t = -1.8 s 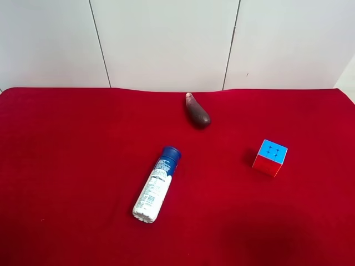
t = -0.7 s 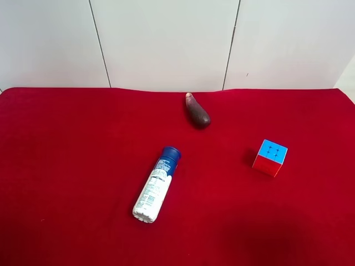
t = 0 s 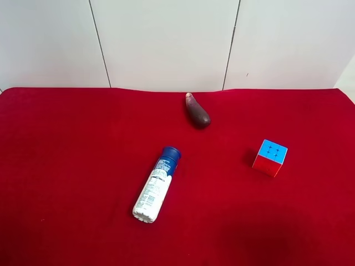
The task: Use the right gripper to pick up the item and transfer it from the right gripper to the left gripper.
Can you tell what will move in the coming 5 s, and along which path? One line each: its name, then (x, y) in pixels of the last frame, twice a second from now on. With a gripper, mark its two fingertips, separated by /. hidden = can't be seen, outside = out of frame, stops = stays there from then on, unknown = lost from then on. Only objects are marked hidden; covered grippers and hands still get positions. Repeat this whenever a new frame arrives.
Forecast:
Rubik's cube: (270, 158) (270, 158) (270, 158) (270, 158) (270, 158) (270, 158) (270, 158) (270, 158) (266, 139) (236, 132) (196, 141)
right gripper: outside outside (329, 131)/(349, 112) (285, 143)/(316, 124) (265, 159)/(282, 143) (263, 168)/(279, 149) (265, 168)/(275, 152) (267, 165)/(274, 151) (263, 146)/(272, 132) (235, 143)/(244, 125) (196, 155)/(206, 132)

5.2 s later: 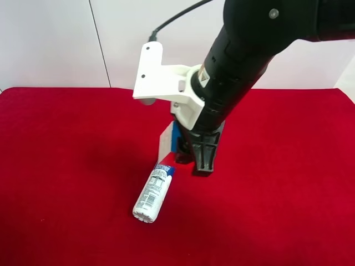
Rubik's cube: (180, 146) (154, 152) (130, 147) (106, 141) (95, 132) (82, 135) (80, 133) (78, 129) (78, 129) (81, 130) (81, 132)
left gripper: outside (42, 115)/(5, 138) (62, 110)/(26, 137) (81, 106)/(46, 134) (82, 100)/(48, 130) (85, 102)/(51, 131) (86, 104)/(52, 134) (86, 112)/(54, 142) (91, 109)/(59, 143) (89, 115)/(67, 133) (89, 118)/(67, 135)
right gripper: (181, 161)/(191, 136) (154, 167)/(165, 140) (130, 163)/(142, 134) (107, 159)/(120, 127) (95, 151)/(109, 118) (82, 155)/(97, 121) (80, 154)/(95, 119) (78, 150)/(93, 115) (77, 150)/(93, 115) (77, 151)/(93, 115) (68, 158)/(100, 104)

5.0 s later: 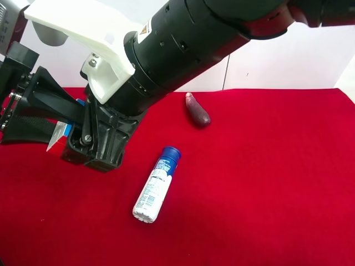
right gripper: (68, 158)/(101, 103) (86, 168)/(117, 98) (168, 196)/(188, 121) (249, 222)/(259, 142) (310, 203)/(328, 133) outside outside outside outside outside outside

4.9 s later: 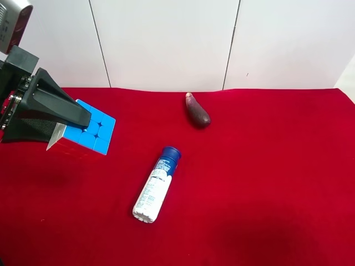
Rubik's cube: (82, 131) (82, 127) (82, 115) (79, 123) (76, 132) (76, 138) (82, 140) (89, 144) (93, 146) stops
left gripper: (89, 120)/(67, 134) (89, 117)/(68, 130) (89, 106)/(69, 118) (88, 117)/(66, 124) (87, 127)/(63, 129) (87, 136)/(62, 134) (93, 138)/(69, 136) (101, 137)/(69, 137) (97, 125)/(57, 124) (58, 95)/(22, 93) outside

